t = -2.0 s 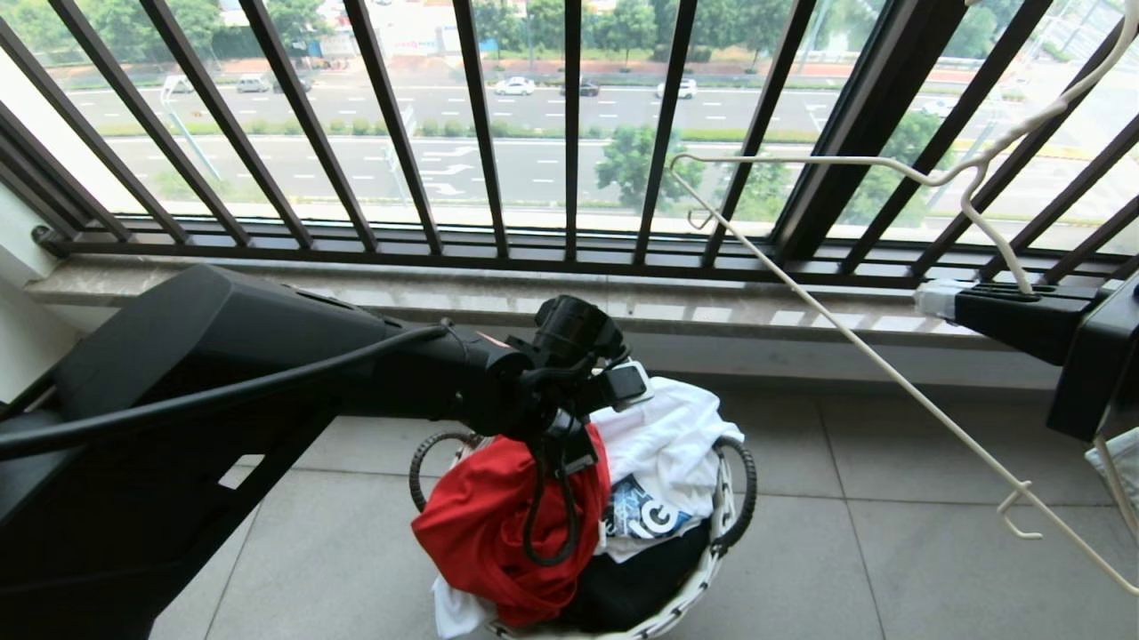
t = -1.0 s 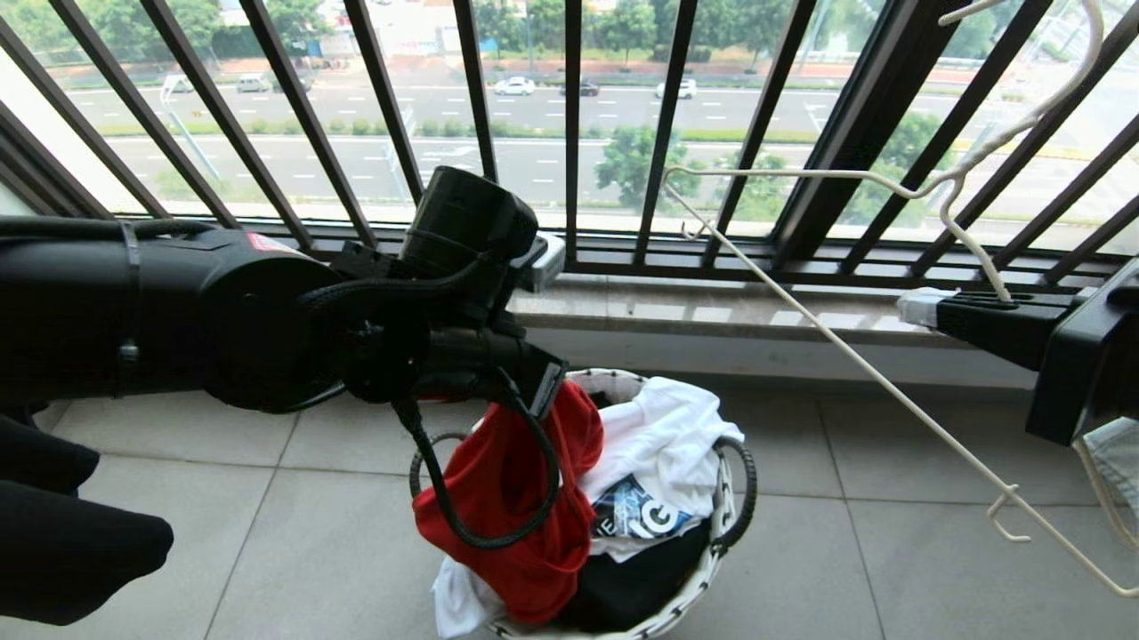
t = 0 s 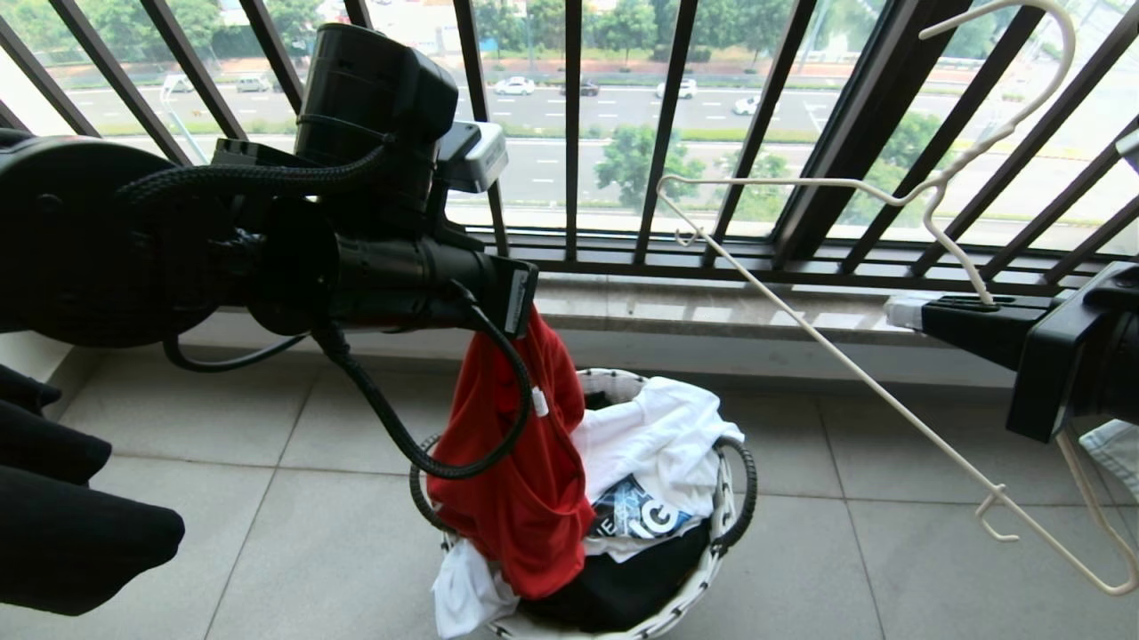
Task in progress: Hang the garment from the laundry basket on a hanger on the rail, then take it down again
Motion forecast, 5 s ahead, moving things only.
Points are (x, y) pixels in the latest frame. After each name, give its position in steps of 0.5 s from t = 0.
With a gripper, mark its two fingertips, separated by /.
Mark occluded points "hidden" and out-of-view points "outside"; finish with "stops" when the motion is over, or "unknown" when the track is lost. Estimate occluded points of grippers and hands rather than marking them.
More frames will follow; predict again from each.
red t-shirt: (509, 459) (511, 451) (511, 450) (511, 450) (516, 460) (518, 468) (519, 475) (519, 482) (517, 494) (515, 479) (513, 461)
white wire hanger: (915, 308) (917, 307) (920, 306) (920, 306) (924, 304) (926, 304) (928, 304) (929, 304) (928, 304) (889, 354) (836, 421)
robot's left gripper: (518, 288)/(523, 289) (507, 283)/(512, 284) (506, 283)/(511, 284) (507, 284)/(512, 286) (506, 288)/(511, 289) (506, 288)/(511, 289) (506, 287)/(511, 288) (512, 274)/(517, 275) (509, 280)/(513, 282) (492, 247)/(497, 248) (485, 219)/(490, 219)
robot's right gripper: (893, 309)/(898, 307) (895, 308)/(900, 306) (900, 306)/(904, 303) (900, 306)/(905, 303) (904, 304)/(909, 302) (903, 306)/(908, 303) (905, 305)/(909, 303) (905, 305)/(910, 302) (906, 305)/(910, 302) (880, 341)/(885, 339) (834, 434)/(837, 429)

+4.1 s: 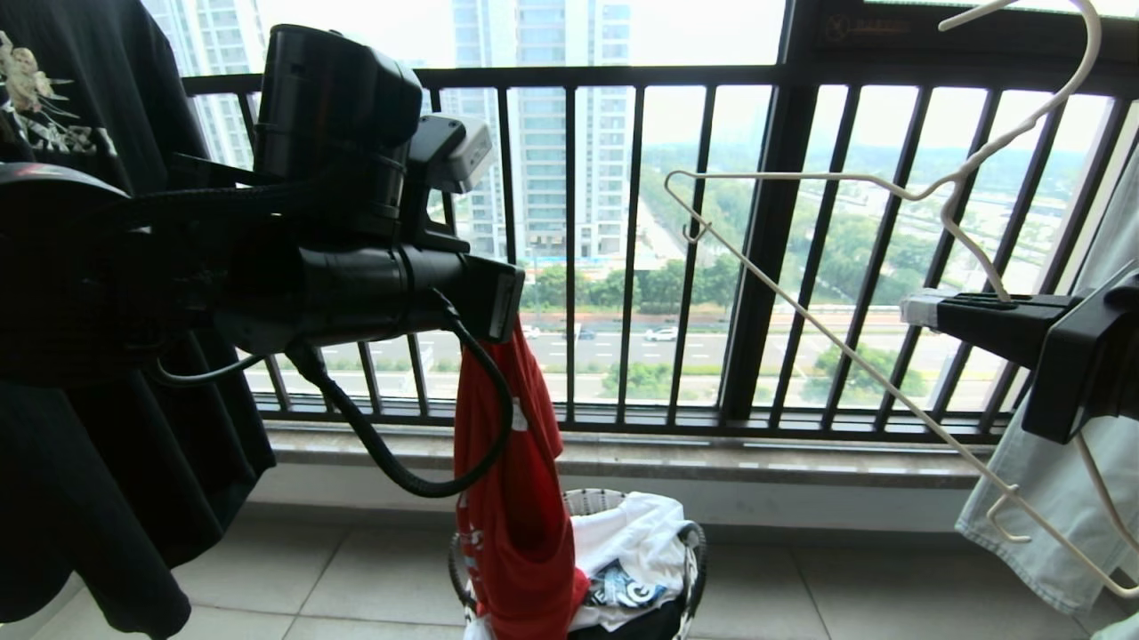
red t-shirt: (516, 492) (514, 474) (513, 460) (518, 469) (536, 485) (544, 492) (557, 494) (569, 486) (575, 481) (575, 483) (582, 489)
white wire hanger: (927, 304) (875, 372) (827, 431) (811, 438) (792, 441) (794, 431) (798, 418) (793, 415) (783, 417) (776, 415) (759, 415)
robot's left gripper: (503, 281)/(508, 283) (488, 232)/(493, 233) (484, 221)/(488, 222) (507, 237)/(512, 237) (529, 249)/(534, 249) (550, 256)/(554, 256) (586, 265)/(592, 266) (598, 258)/(604, 259) (548, 215)/(553, 216) (578, 236)/(584, 237) (607, 254)/(613, 254)
robot's right gripper: (905, 305)/(910, 303) (864, 367)/(868, 363) (832, 445)/(835, 440) (813, 458)/(816, 453) (800, 459)/(802, 455) (800, 444)/(803, 440) (800, 429)/(803, 425) (798, 420)/(802, 416) (803, 413)/(807, 410) (794, 406)/(798, 403) (781, 418)/(784, 415)

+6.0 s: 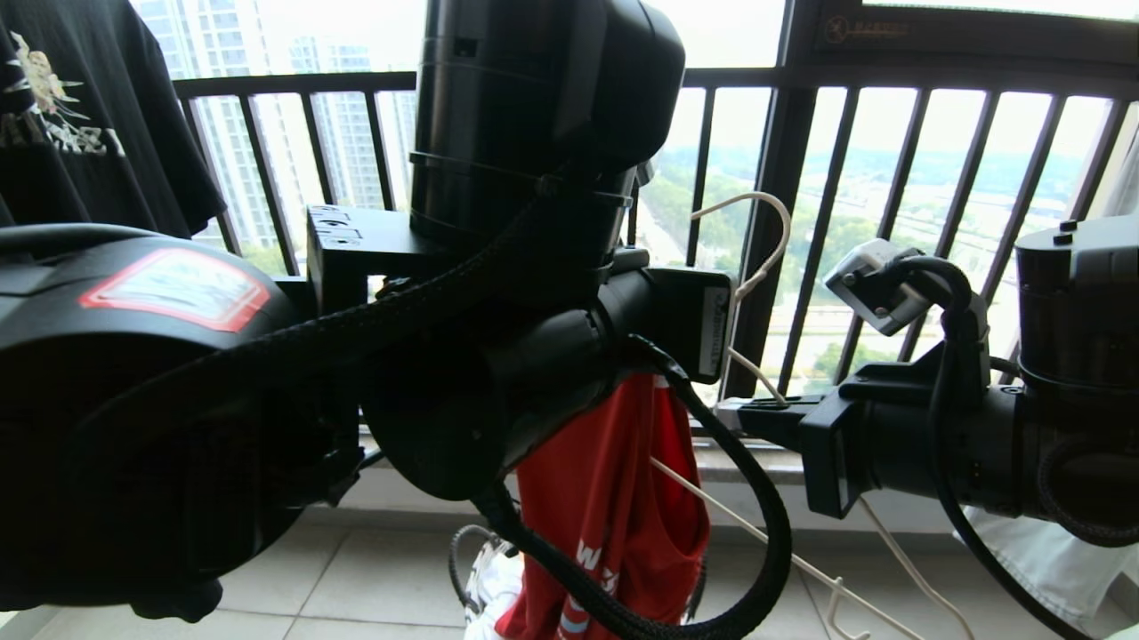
red t-shirt: (605, 507) (623, 519) (639, 530) (638, 527) (632, 514) (626, 501) (622, 497) (613, 499) (566, 513) (525, 524) (507, 523)
white wire hanger: (715, 416) (714, 422) (712, 426) (714, 424) (715, 418) (715, 412) (712, 412) (700, 414) (658, 439) (622, 458) (607, 455)
robot's left gripper: (677, 284)/(684, 285) (701, 289)/(709, 289) (728, 321)/(736, 323) (727, 321)/(736, 323) (685, 303)/(781, 317) (636, 258)/(788, 276) (505, 163)/(597, 155) (470, 200)/(473, 200) (463, 288)/(465, 288) (422, 324)/(433, 338) (441, 332)/(460, 363)
robot's right gripper: (726, 410)/(730, 407) (715, 423)/(718, 420) (712, 424)/(716, 421) (713, 423)/(717, 420) (719, 416)/(723, 414) (723, 410)/(727, 408) (722, 413)/(726, 410) (706, 411)/(710, 408) (658, 423)/(661, 419) (637, 457)/(639, 452) (625, 454)/(627, 449)

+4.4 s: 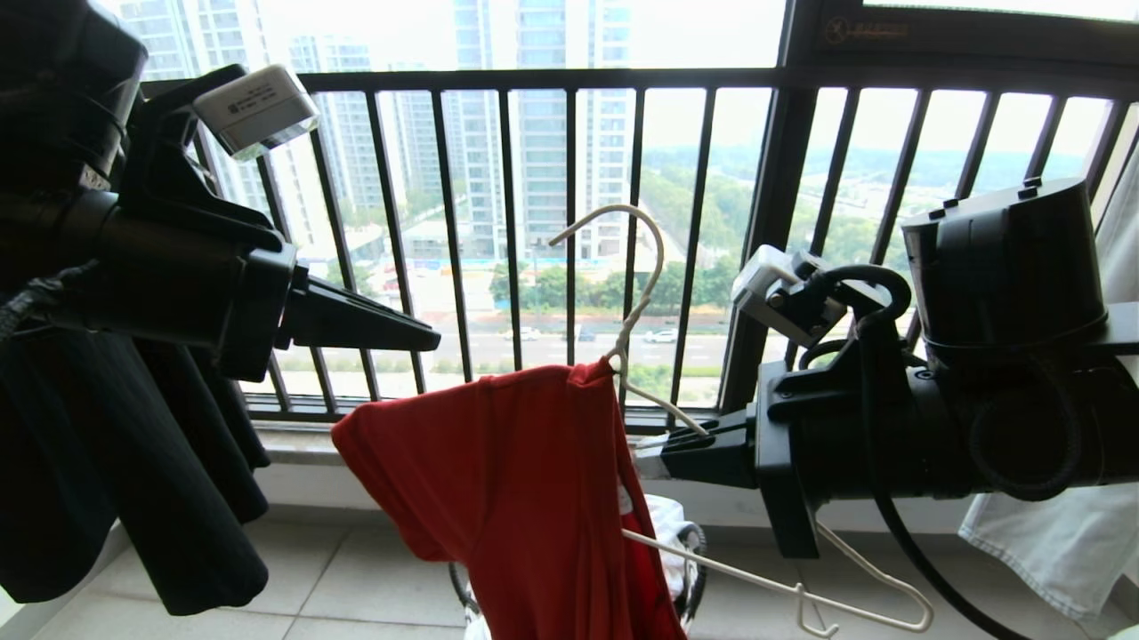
red t-shirt: (529, 524) (511, 523) (486, 519) (463, 521) (445, 528) (445, 529) (427, 537) (422, 537) (416, 533) (410, 525) (392, 492)
white wire hanger: (625, 459) (610, 456) (596, 454) (580, 460) (566, 471) (567, 474) (562, 481) (559, 479) (545, 461) (531, 439) (495, 388)
robot's left gripper: (428, 325)/(435, 332) (435, 328)/(454, 357) (470, 345)/(484, 382) (489, 359)/(496, 396) (501, 383)/(505, 439) (507, 393)/(509, 447) (507, 415)/(507, 422) (507, 411)/(507, 418) (507, 412)/(507, 417) (506, 408)/(506, 413) (478, 352)/(479, 355)
robot's right gripper: (641, 456)/(643, 451) (626, 456)/(628, 451) (615, 455)/(617, 450) (601, 470)/(603, 464) (593, 476)/(595, 469) (592, 470)/(594, 463) (592, 466)/(594, 459) (585, 476)/(595, 445) (608, 482)/(636, 402) (715, 424)/(745, 365) (826, 492)/(830, 462)

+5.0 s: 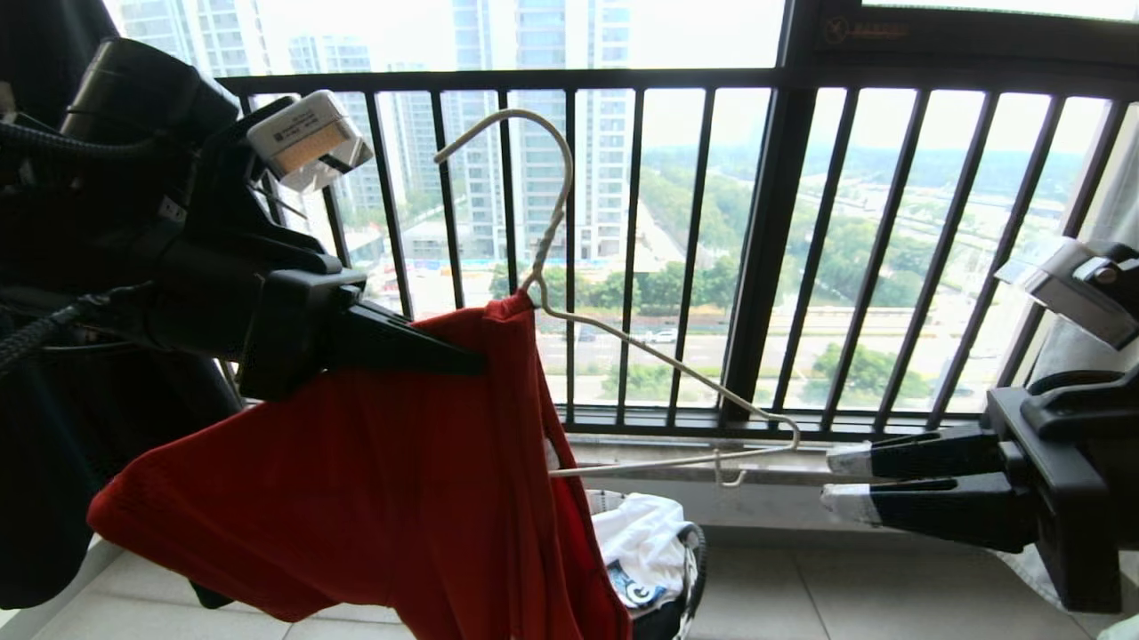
red t-shirt: (392, 492) (370, 462) (363, 457) (360, 457) (357, 455) (355, 454) (366, 453) (373, 450) (369, 448) (377, 448) (399, 446)
white wire hanger: (495, 388) (466, 343) (457, 336) (454, 335) (452, 331) (449, 328) (448, 326) (442, 315) (434, 305) (431, 304) (442, 310)
robot's left gripper: (478, 352)/(479, 355) (455, 303)/(455, 304) (449, 298)/(450, 298) (448, 297)/(448, 298) (445, 294)/(446, 295) (444, 292)/(444, 293) (441, 290)/(442, 291) (435, 276)/(435, 276) (422, 263)/(421, 262) (425, 261)/(424, 260) (435, 268)/(435, 267)
robot's right gripper: (826, 492)/(830, 462) (734, 530)/(734, 528) (625, 547)/(658, 516) (570, 550)/(628, 505) (558, 551)/(610, 512) (572, 524)/(573, 523) (618, 497)/(620, 497) (673, 456)/(675, 456) (695, 421)/(696, 421) (711, 402)/(713, 402) (738, 391)/(739, 391)

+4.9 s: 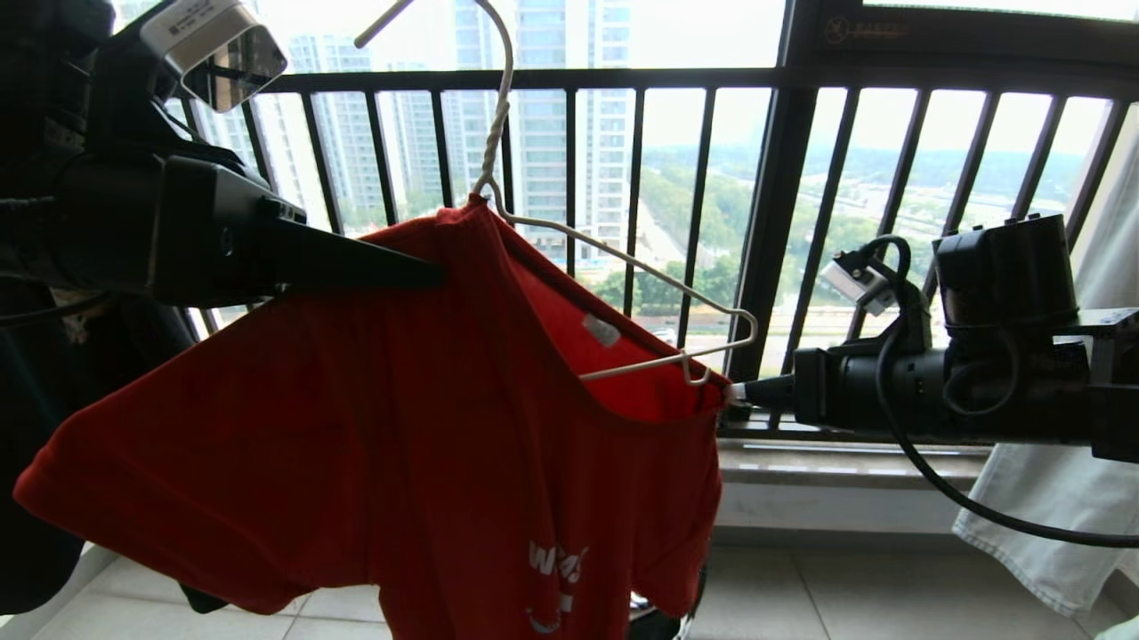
red t-shirt: (397, 446) (410, 443) (368, 446) (355, 447) (354, 445) (345, 442) (338, 438) (332, 426) (328, 418) stops
white wire hanger: (441, 309) (446, 313) (453, 318) (456, 319) (451, 315) (442, 308) (435, 303) (421, 284) (414, 269) stops
robot's left gripper: (434, 267)/(434, 266) (438, 271)/(438, 271) (447, 279)/(447, 279) (452, 282)/(452, 281) (448, 276)/(449, 276) (439, 268)/(439, 267) (432, 262)/(431, 261) (418, 246)/(418, 245) (412, 225)/(411, 223) stops
robot's right gripper: (734, 391)/(735, 392) (762, 375)/(763, 375) (777, 346)/(778, 347) (767, 389)/(768, 390) (723, 460)/(738, 466) (637, 473)/(678, 493) (597, 490)/(651, 513) (586, 476)/(643, 502) (577, 463)/(635, 491) (566, 470)/(626, 497) (540, 494)/(606, 514)

